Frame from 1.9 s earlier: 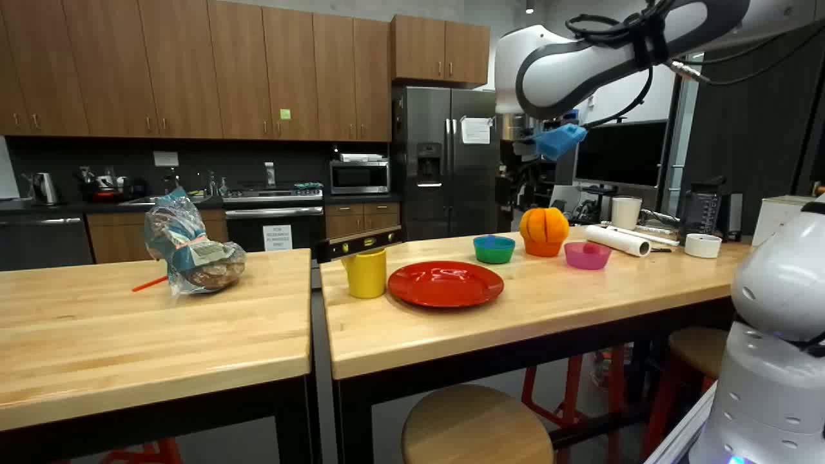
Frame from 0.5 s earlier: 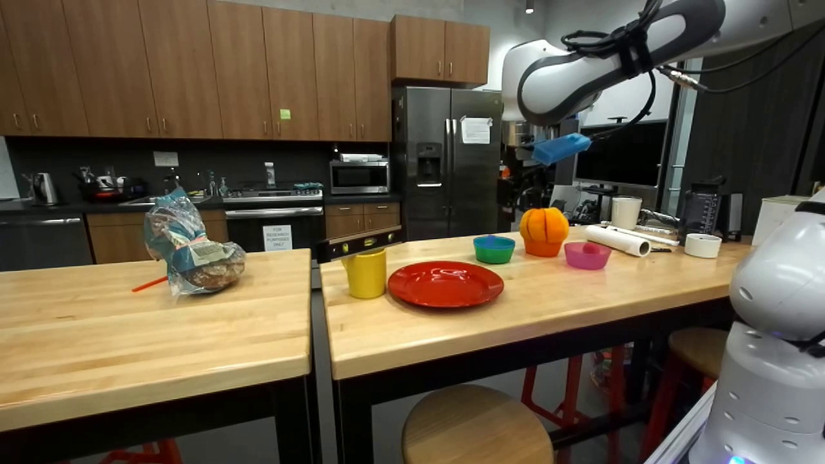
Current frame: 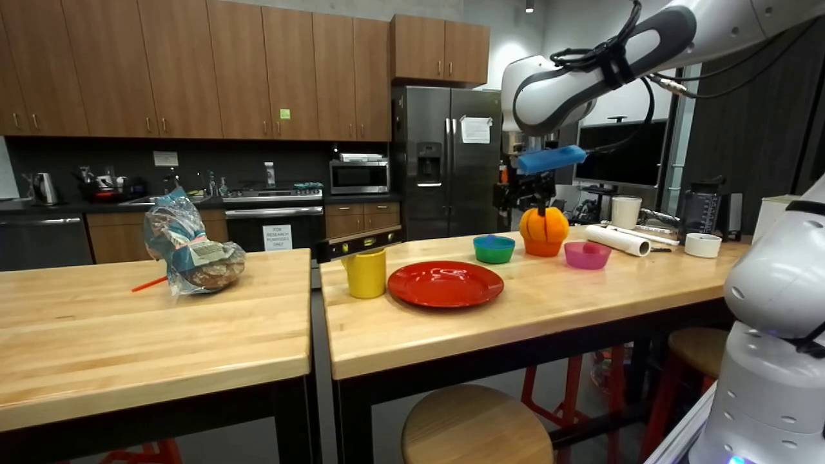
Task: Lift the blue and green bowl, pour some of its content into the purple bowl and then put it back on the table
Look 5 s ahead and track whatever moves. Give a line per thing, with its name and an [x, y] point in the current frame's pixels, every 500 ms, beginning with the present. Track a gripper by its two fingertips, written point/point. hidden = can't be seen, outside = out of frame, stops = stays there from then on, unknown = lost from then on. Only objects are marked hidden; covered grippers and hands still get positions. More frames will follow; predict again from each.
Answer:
blue and green bowl: [494, 250] [494, 250] [494, 250] [494, 250] [494, 250] [495, 251] [498, 252] [502, 254] [515, 252] [531, 248] [564, 231]
small purple item: [490, 242] [490, 242] [490, 242] [490, 242] [490, 242] [491, 243] [494, 245] [498, 246] [511, 245] [527, 240] [560, 224]
gripper: [540, 218]/[509, 226] [536, 226]/[501, 229] [539, 229]/[505, 228] [538, 235]/[506, 230] [536, 244]/[505, 239] [533, 253]/[507, 248] [524, 254]/[516, 253] [523, 254]/[521, 253] [535, 254]/[532, 254] [554, 240]/[551, 240] [589, 218]/[586, 218]

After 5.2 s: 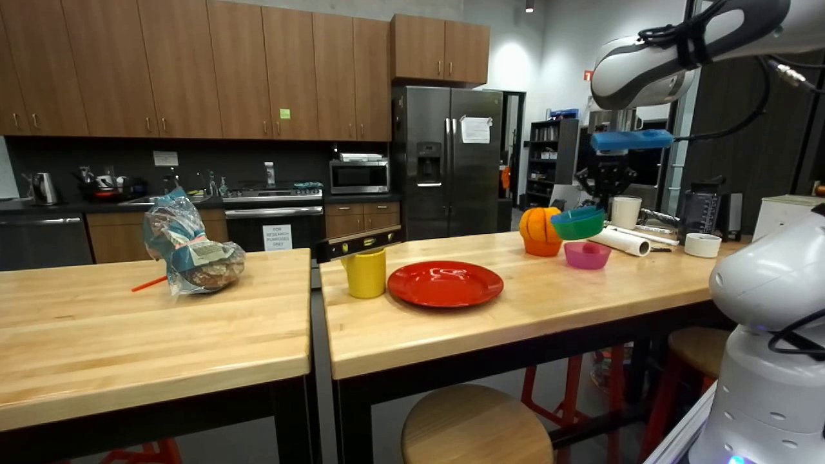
blue and green bowl: [577, 224] [596, 216] [615, 208] [622, 202] [620, 196] stops
small purple item: [574, 218] hidden hidden hidden [602, 205] [598, 222] [593, 239] [590, 250] stops
gripper: [603, 214]/[600, 214] [627, 205]/[624, 205] [640, 195]/[637, 196] [642, 178]/[640, 180] [634, 175]/[631, 177] [632, 172]/[630, 174] [635, 169]/[633, 171] [630, 170]/[629, 172] [628, 169]/[627, 171] stops

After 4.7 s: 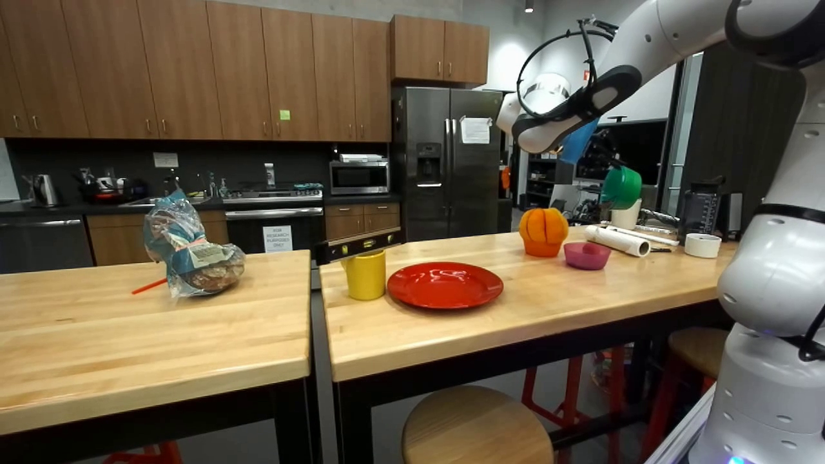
blue and green bowl: [620, 188] [619, 190] [617, 193] [616, 195] [615, 193] [614, 191] [613, 188] [610, 184] [609, 181] [606, 177] [602, 173]
gripper: [625, 165]/[624, 168] [621, 170]/[620, 172] [619, 173]/[618, 175] [618, 173]/[617, 175] [616, 173]/[615, 175] [615, 169]/[614, 171] [611, 166]/[610, 168] [607, 163]/[607, 165] [605, 159]/[604, 161] [602, 154]/[602, 156] [597, 148]/[598, 150]

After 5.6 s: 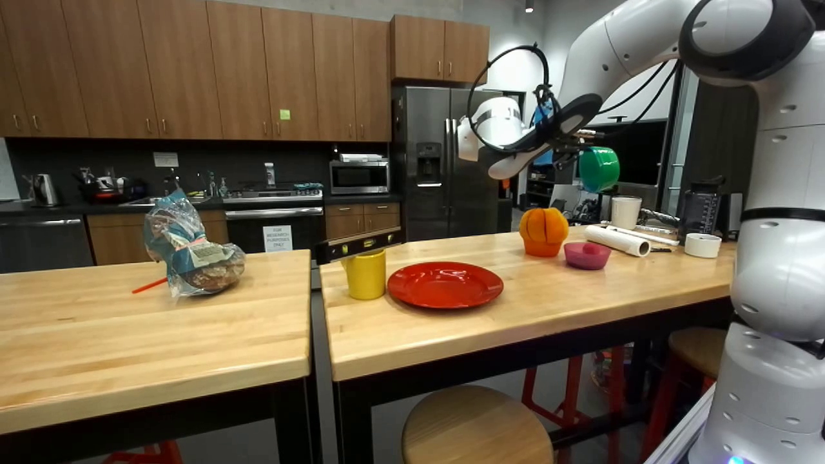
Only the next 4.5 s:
blue and green bowl: [597, 169] [581, 185] [560, 196] [534, 210] [519, 223] [512, 235] [509, 245] [502, 256] [503, 262] [503, 263]
gripper: [593, 146]/[593, 148] [584, 161]/[583, 163] [565, 172]/[564, 174] [544, 186]/[543, 187] [533, 206]/[531, 207] [530, 219]/[528, 220] [527, 234]/[525, 234] [522, 246]/[520, 246] [525, 252]/[521, 252] [536, 244]/[516, 246]

